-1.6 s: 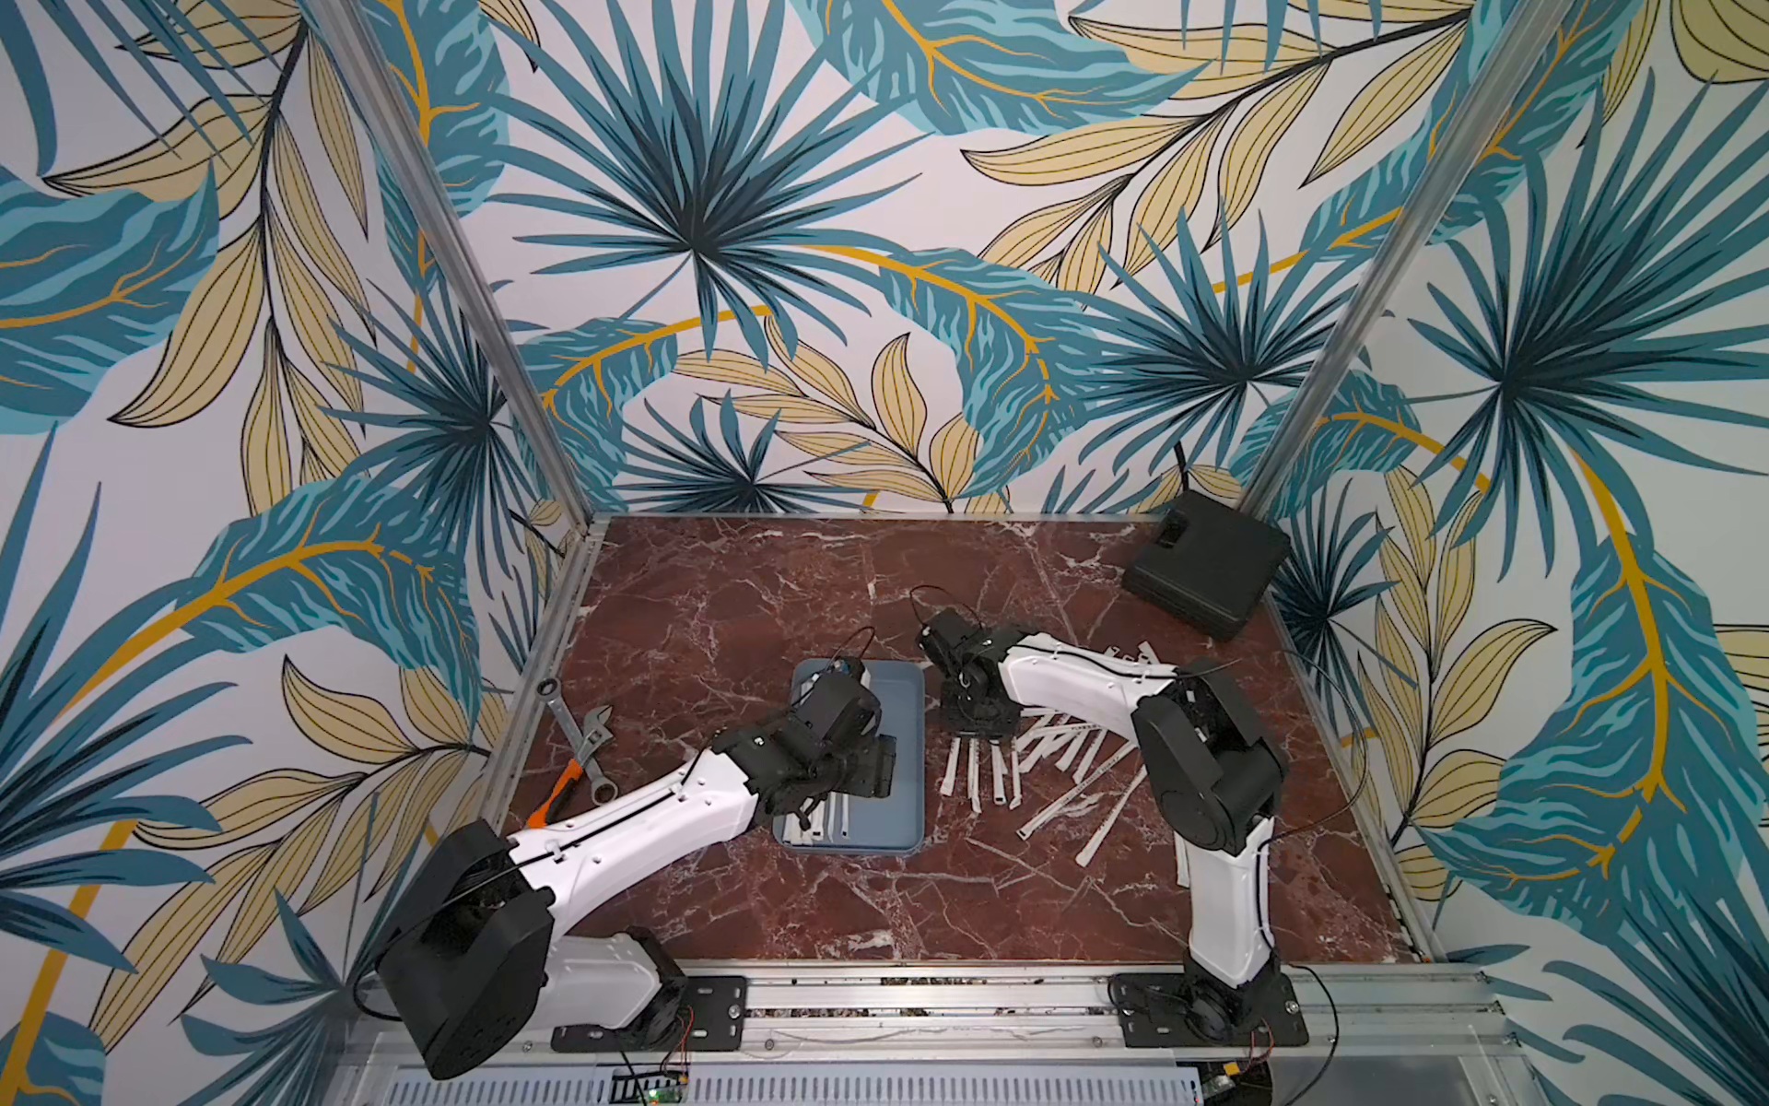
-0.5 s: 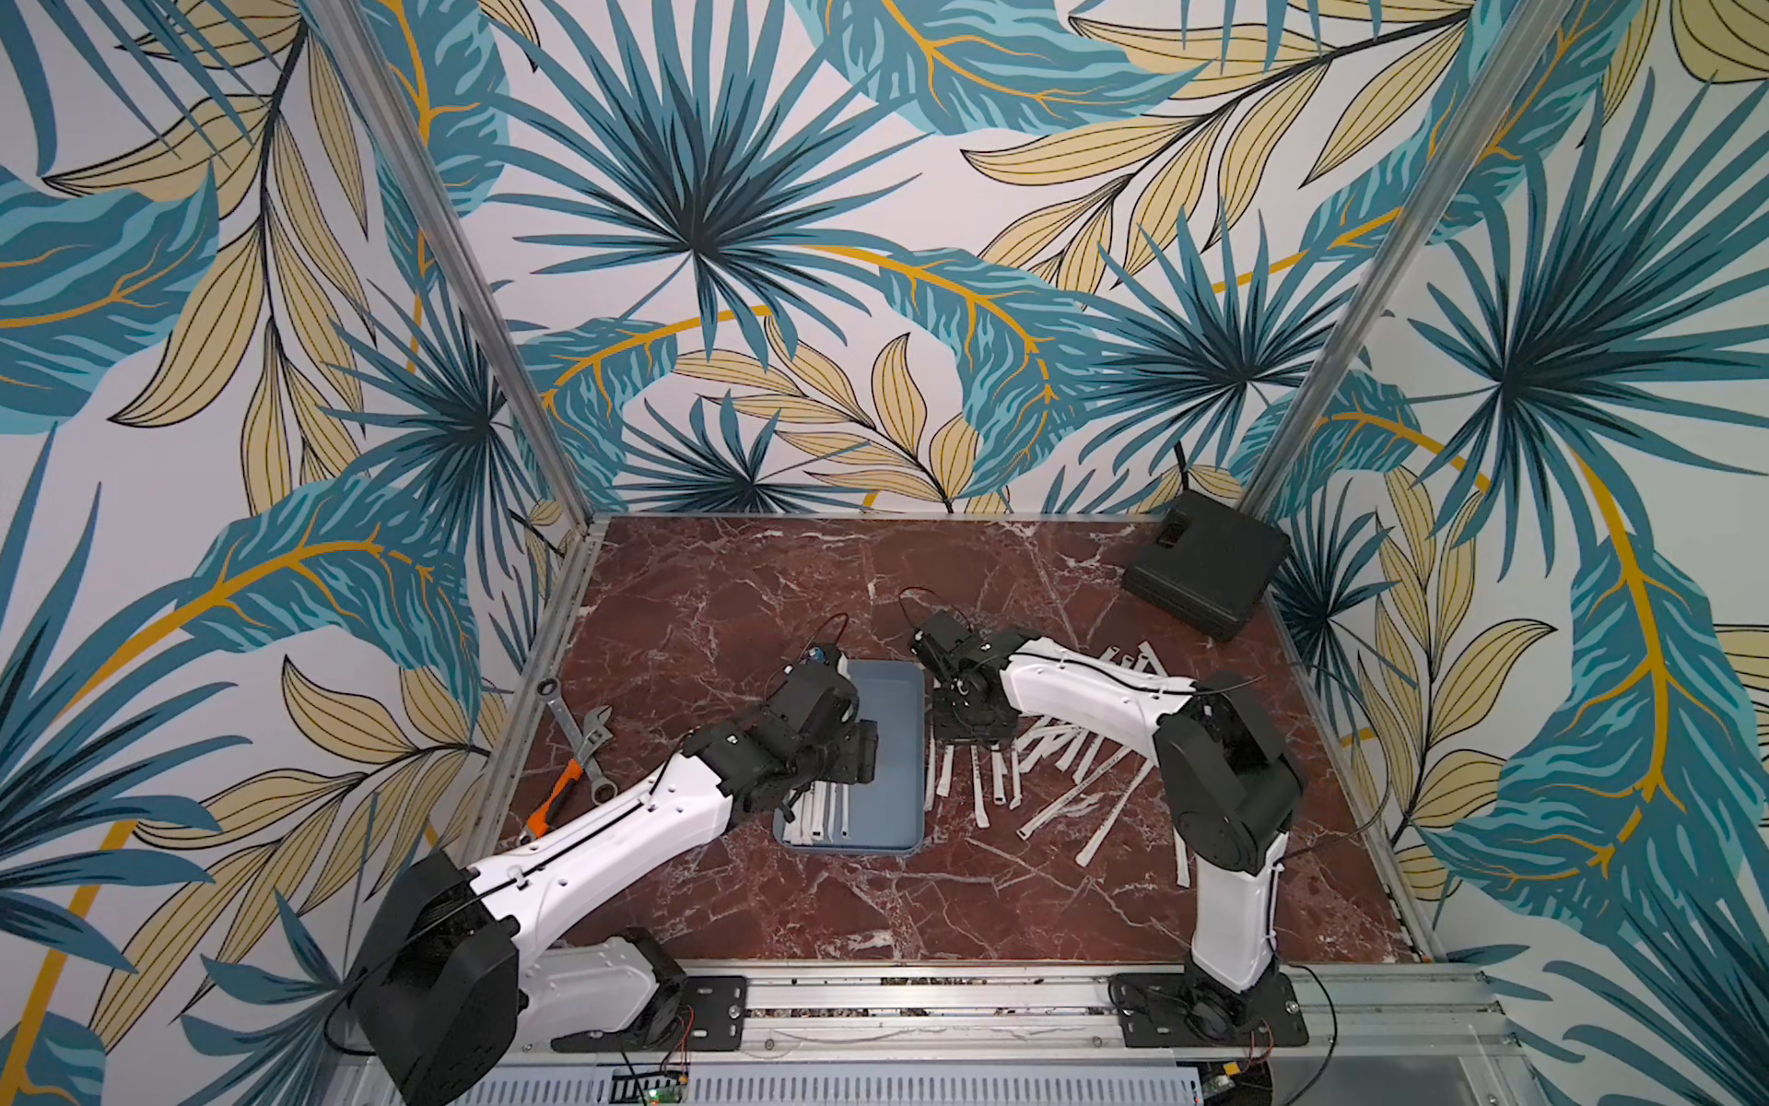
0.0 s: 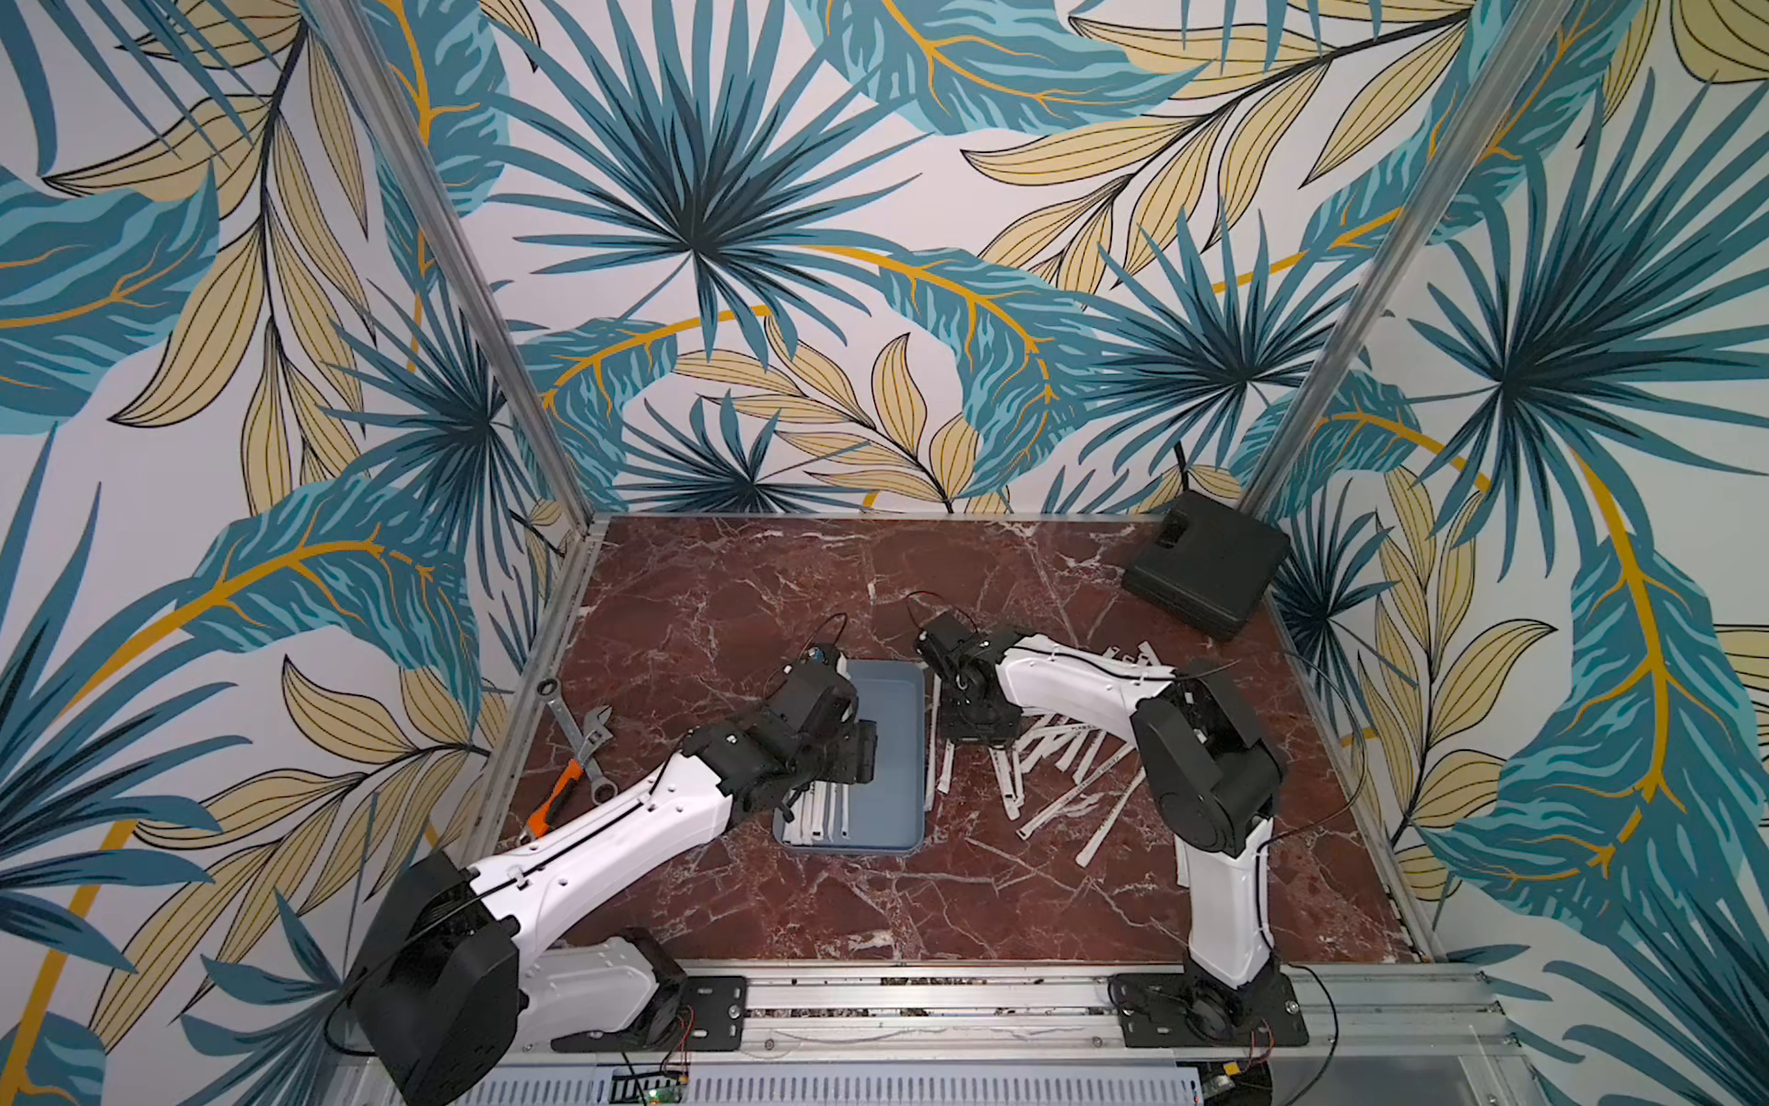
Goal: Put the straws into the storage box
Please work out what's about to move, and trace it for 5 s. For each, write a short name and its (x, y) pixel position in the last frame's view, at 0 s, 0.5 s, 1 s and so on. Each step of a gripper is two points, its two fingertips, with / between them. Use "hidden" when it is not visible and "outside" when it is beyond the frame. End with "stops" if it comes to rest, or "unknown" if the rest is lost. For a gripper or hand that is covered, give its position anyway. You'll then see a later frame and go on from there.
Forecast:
white wrapped straw: (934, 733) (934, 733) (934, 733) (934, 733) (934, 737) (932, 738) (932, 736) (909, 742) (880, 750) (851, 758) (851, 758)
left gripper: (865, 733)/(862, 774) (864, 733)/(861, 774) (862, 733)/(860, 774) (858, 728)/(855, 770) (826, 727)/(823, 769) (840, 743)/(838, 784) (848, 747)/(845, 788) (838, 741)/(835, 782) (826, 734)/(823, 776) stops
right gripper: (959, 738)/(981, 738) (950, 728)/(972, 728) (941, 719)/(963, 719) (935, 717)/(955, 717) (912, 734)/(934, 734) (933, 734)/(955, 734) (942, 733)/(962, 733) (917, 737)/(936, 737) (886, 743)/(903, 743) (854, 749)/(871, 749) (873, 738)/(894, 738)

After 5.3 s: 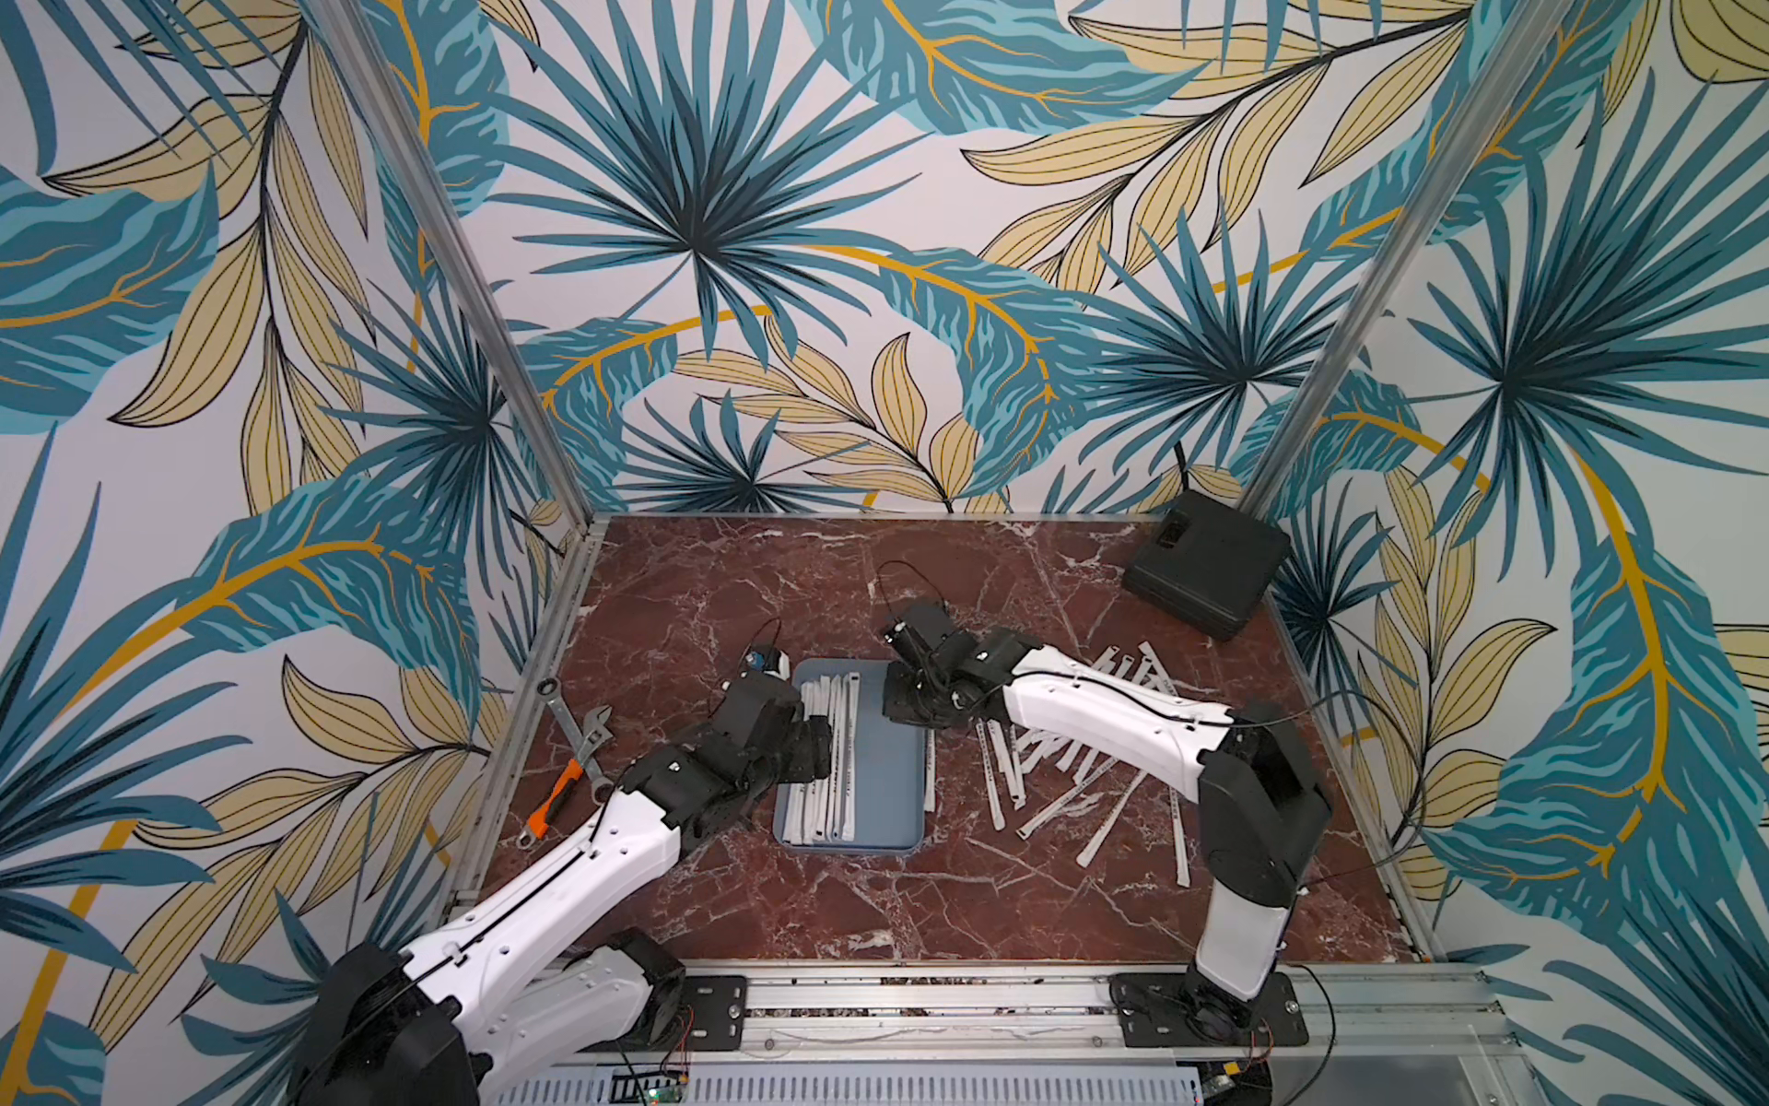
white wrapped straw: (932, 733) (932, 733) (948, 735) (857, 747) stops
white wrapped straw: (987, 744) (987, 744) (987, 744) (987, 744) (987, 744) (987, 744) (987, 744) (987, 744) (951, 735) (879, 752) (860, 760)
left gripper: (821, 730)/(818, 771) (860, 749)/(857, 791) (846, 744)/(843, 785) (813, 722)/(810, 763) (818, 724)/(815, 766) (837, 733)/(834, 775) (861, 744)/(858, 785) (884, 755)/(882, 796) (832, 724)/(829, 766) stops
right gripper: (907, 722)/(929, 722) (926, 722)/(945, 722) (943, 727)/(956, 727) (854, 727)/(868, 727) (854, 749)/(871, 749) (889, 751)/(908, 751) (932, 753)/(952, 753) (976, 755)/(995, 755) (948, 741)/(962, 741) (874, 758)/(887, 758) (860, 763)/(876, 763)

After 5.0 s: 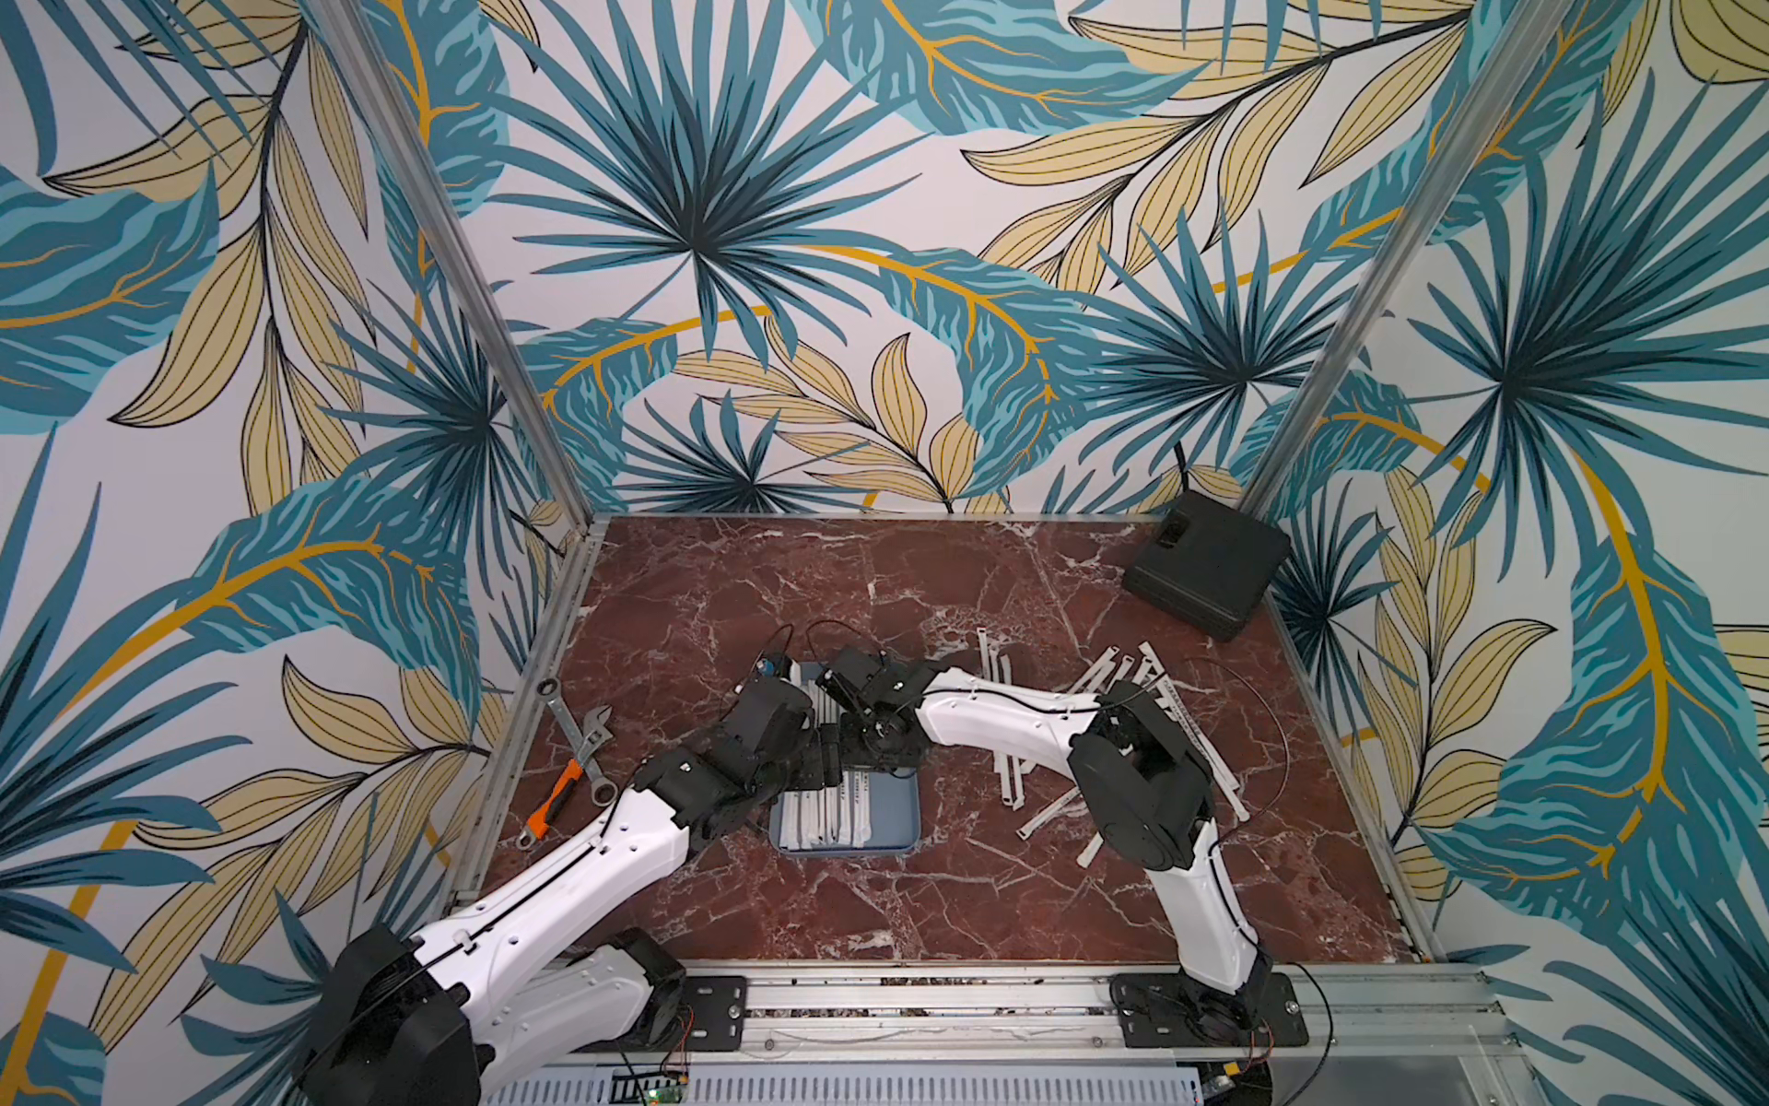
white wrapped straw: (992, 713) (992, 713) (992, 713) (991, 714) (982, 720) (974, 741) (948, 750) (911, 751) (874, 752) stops
white wrapped straw: (1001, 724) (1001, 724) (1001, 724) (998, 724) (985, 732) (979, 768) (979, 782) stops
left gripper: (832, 738)/(829, 780) (832, 738)/(829, 780) (863, 721)/(858, 762) (894, 750)/(889, 792) (889, 743)/(884, 788) (886, 742)/(880, 786) (871, 741)/(866, 785) (849, 741)/(845, 785) stops
right gripper: (860, 763)/(876, 763) (857, 761)/(879, 761) (939, 727)/(961, 727) (987, 723)/(1008, 723) (977, 721)/(993, 721) (970, 733)/(985, 733) (944, 739)/(958, 739) (906, 740)/(920, 740) (868, 741)/(882, 741) (861, 746)/(878, 746) (896, 745)/(916, 745)

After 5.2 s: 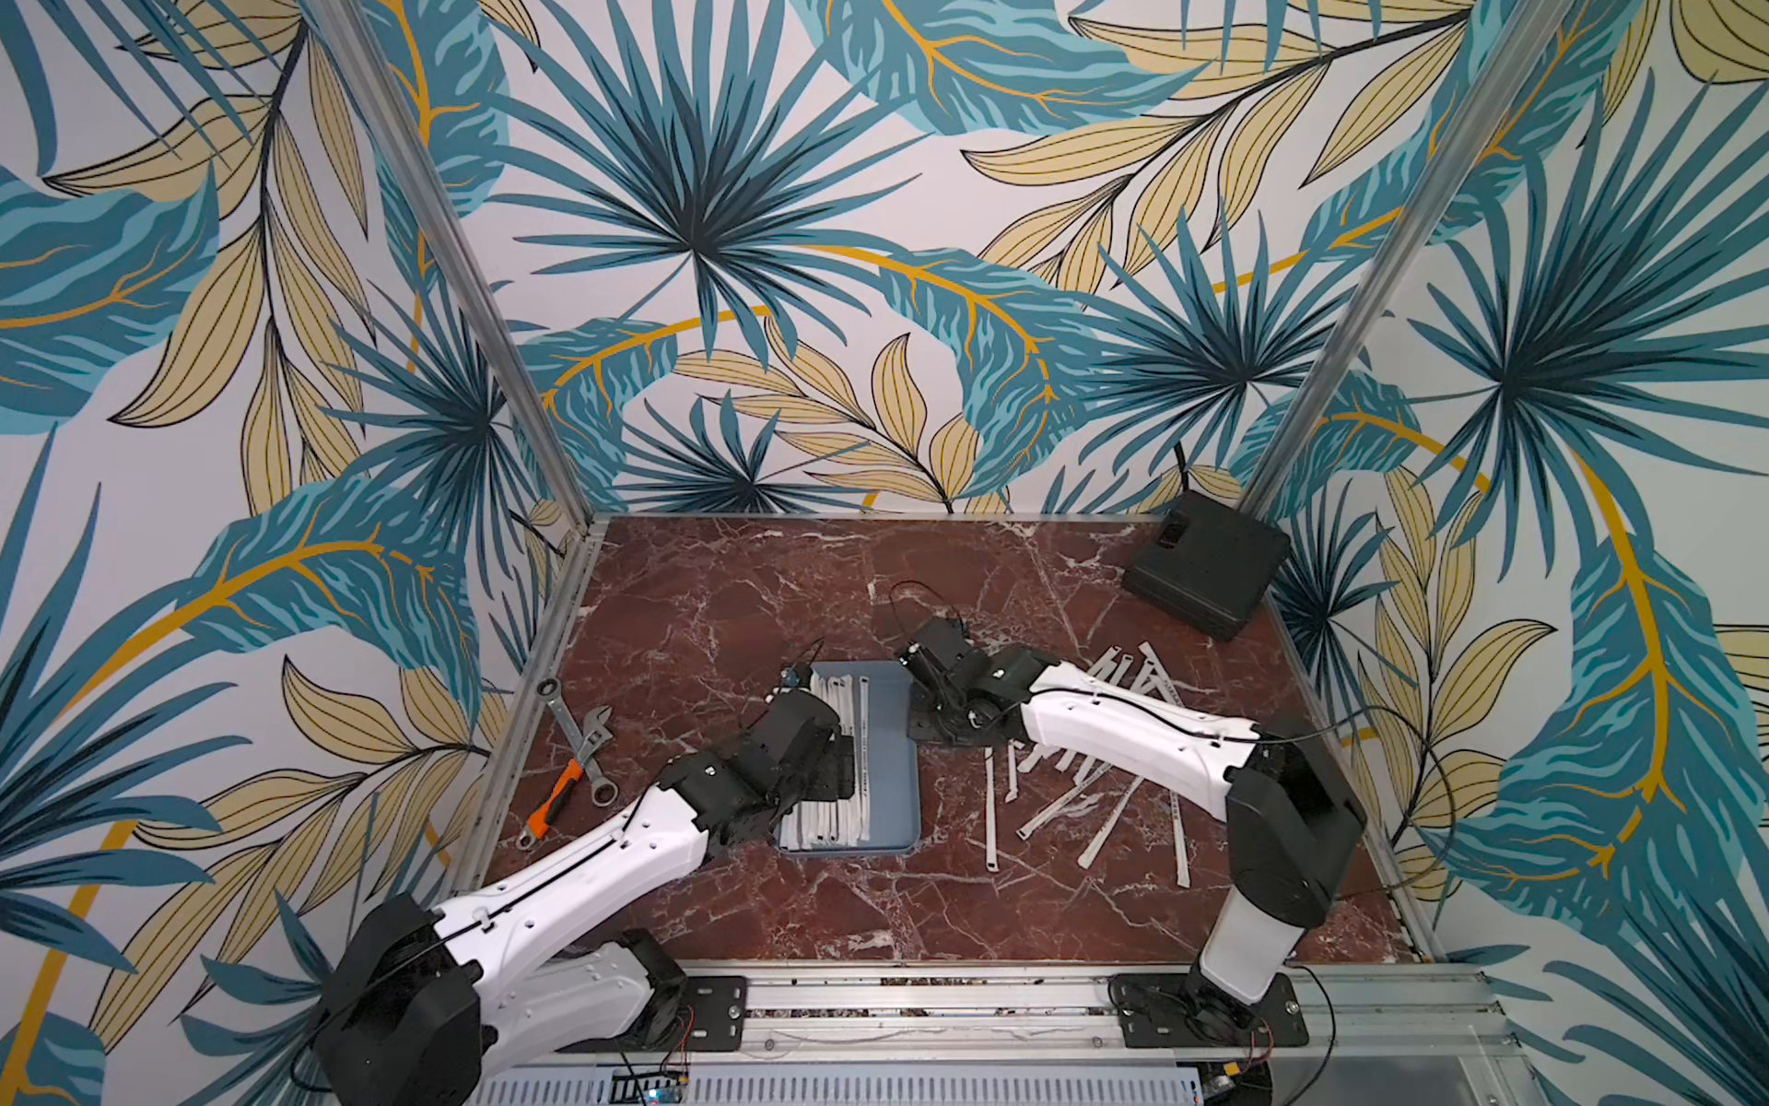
white wrapped straw: (990, 782) (990, 782) (965, 769) (876, 733) (873, 741) (871, 749) stops
white wrapped straw: (1009, 724) (1009, 724) (1009, 724) (1009, 724) (1009, 724) (1009, 724) (1009, 724) (1009, 724) (1006, 724) (968, 744) (962, 749)
left gripper: (843, 747)/(840, 791) (890, 758)/(884, 802) (874, 744)/(868, 788) (832, 730)/(829, 774) (833, 736)/(830, 781) (834, 743)/(831, 787) (835, 749)/(832, 794) (882, 763)/(876, 807) stops
right gripper: (934, 741)/(956, 741) (978, 771)/(998, 771) (959, 760)/(973, 760) (871, 713)/(884, 713) (884, 719)/(900, 719) (897, 724)/(916, 724) (909, 730)/(932, 730) (1001, 727)/(1023, 727) (998, 727)/(1014, 727) (963, 742)/(979, 742) (954, 744)/(973, 744)

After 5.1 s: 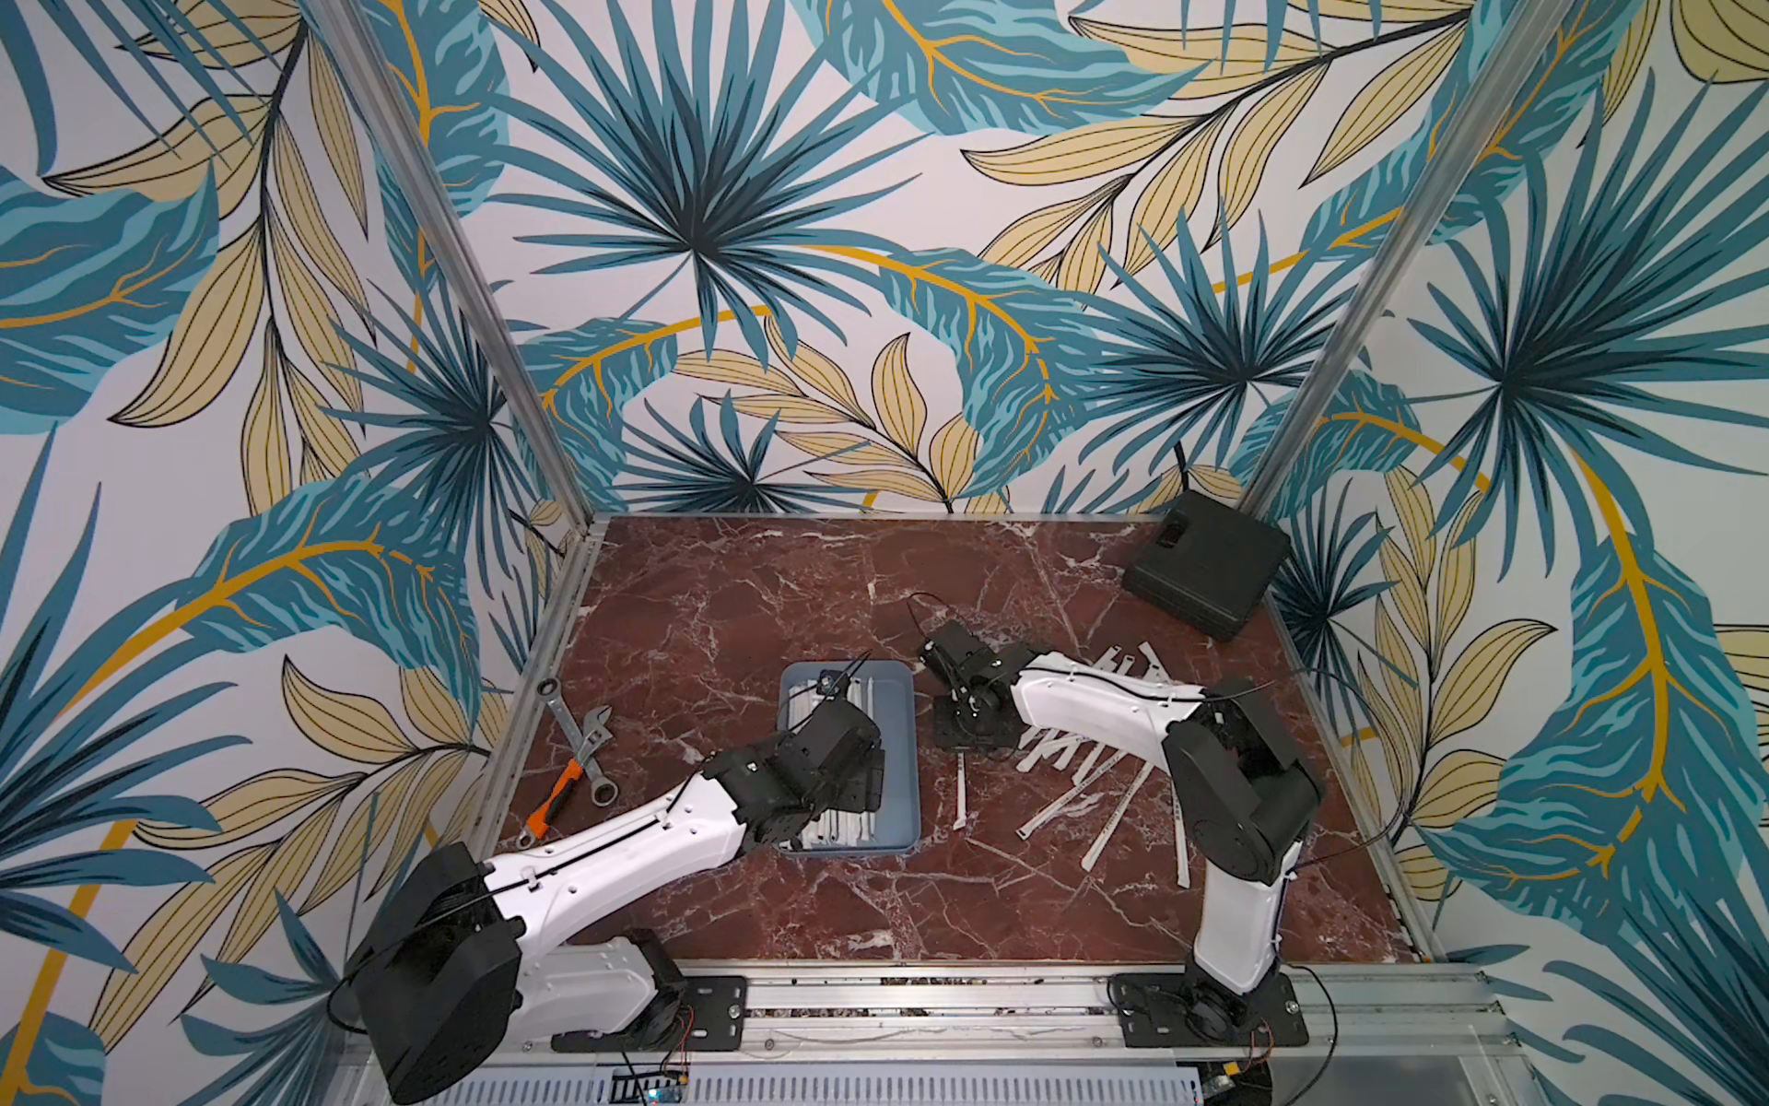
white wrapped straw: (962, 749) (962, 749) (918, 749) (919, 749) (920, 749) (920, 749) (933, 746) (942, 734) (919, 730) (896, 742) (873, 755)
left gripper: (874, 760)/(868, 805) (868, 755)/(862, 799) (846, 738)/(843, 782) (846, 744)/(843, 789) (846, 749)/(843, 794) (846, 749)/(843, 794) (846, 749)/(843, 794) (842, 746)/(840, 790) (835, 741)/(832, 786) stops
right gripper: (954, 744)/(973, 744) (954, 749)/(970, 749) (907, 719)/(923, 719) (911, 740)/(931, 740) (914, 759)/(936, 759) (912, 765)/(934, 765) (925, 759)/(943, 759) (937, 745)/(950, 745) (913, 739)/(928, 739) (889, 749)/(906, 749) (864, 758)/(884, 758)

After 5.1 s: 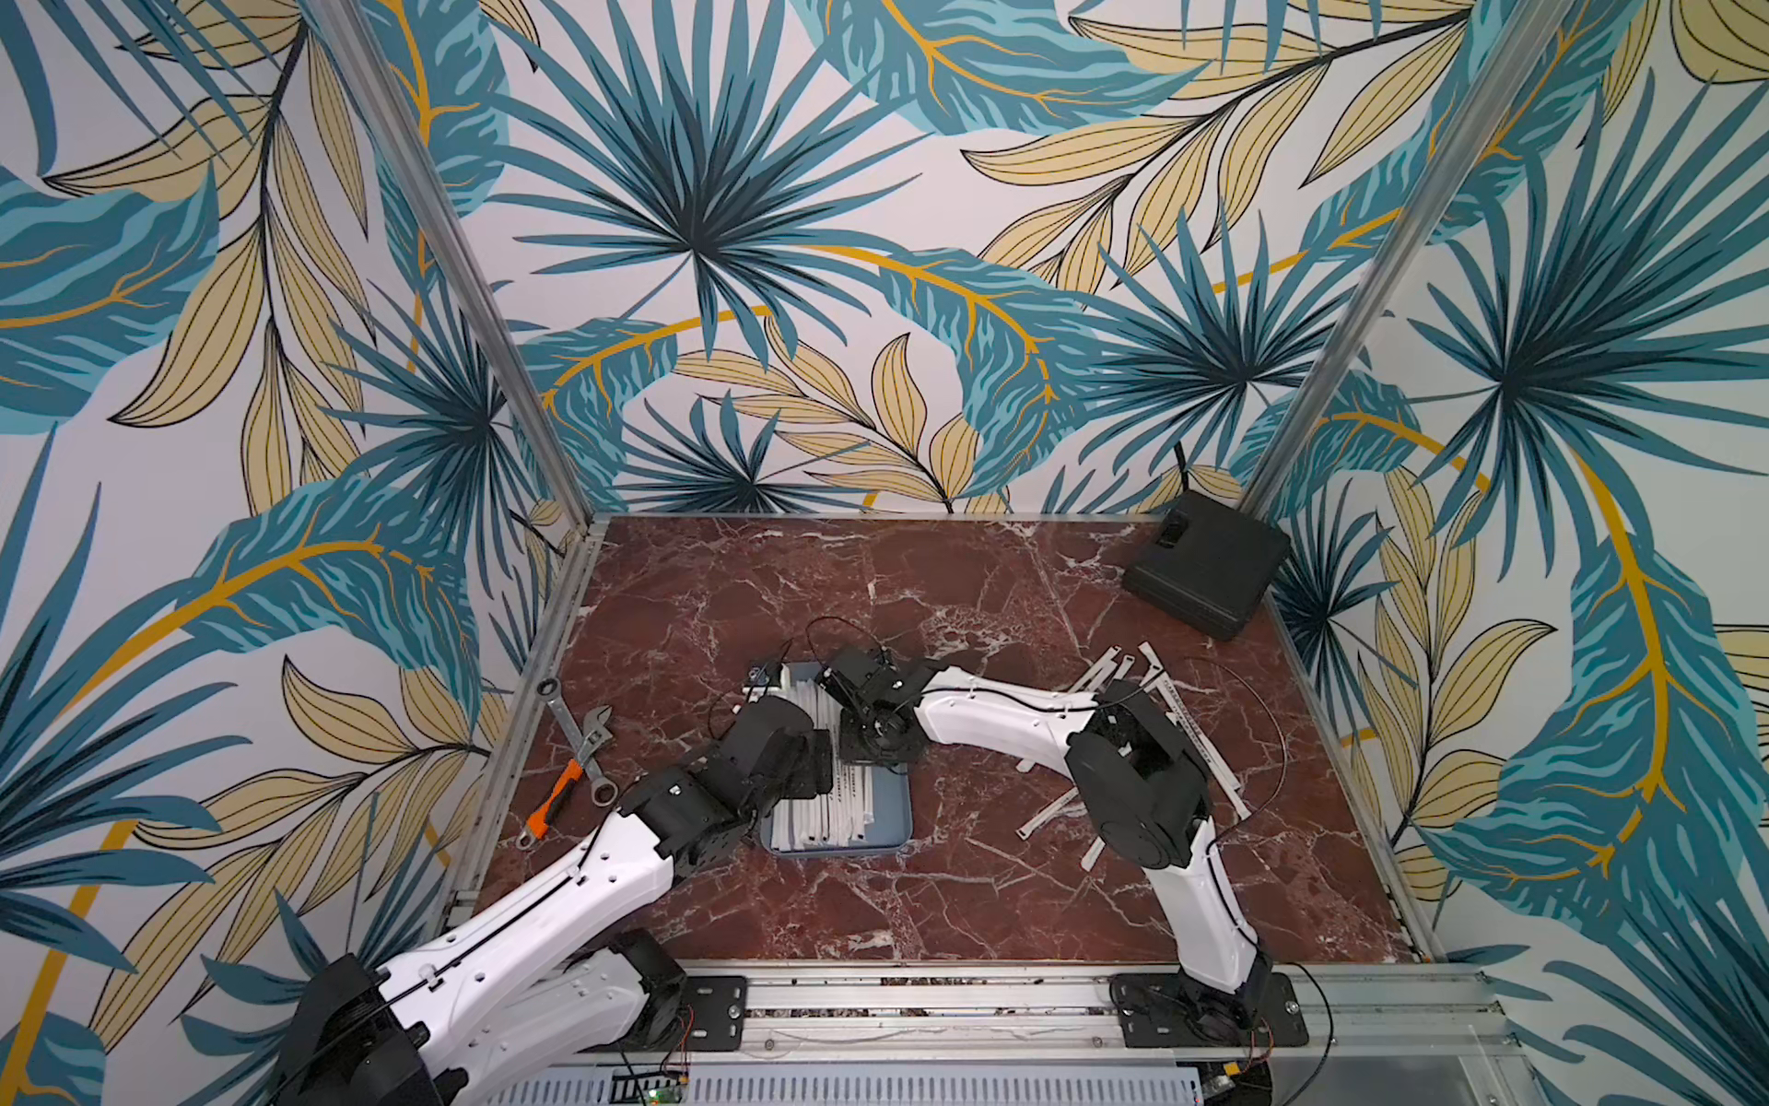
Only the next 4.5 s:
white wrapped straw: (1067, 697) (1067, 697) (1067, 697) (1063, 696) (1044, 690) (1026, 684) (1014, 680) (1012, 680) (987, 749) (977, 768)
white wrapped straw: (1075, 713) (1075, 713) (1075, 713) (1071, 712) (1048, 706) (1025, 700) (1011, 697) (1009, 699) (998, 775) (999, 800)
left gripper: (821, 744)/(818, 788) (831, 746)/(828, 790) (877, 760)/(871, 805) (878, 759)/(872, 804) (871, 754)/(866, 799) (864, 750)/(860, 794) (857, 748)/(854, 792) stops
right gripper: (860, 760)/(879, 760) (921, 738)/(942, 738) (1040, 717)/(1062, 724) (1050, 696)/(1071, 709) (1032, 692)/(1052, 703) (1014, 688)/(1032, 698) (1003, 687)/(1019, 695) (1001, 691)/(1018, 696) (981, 758)/(997, 757) (976, 770)/(994, 767)

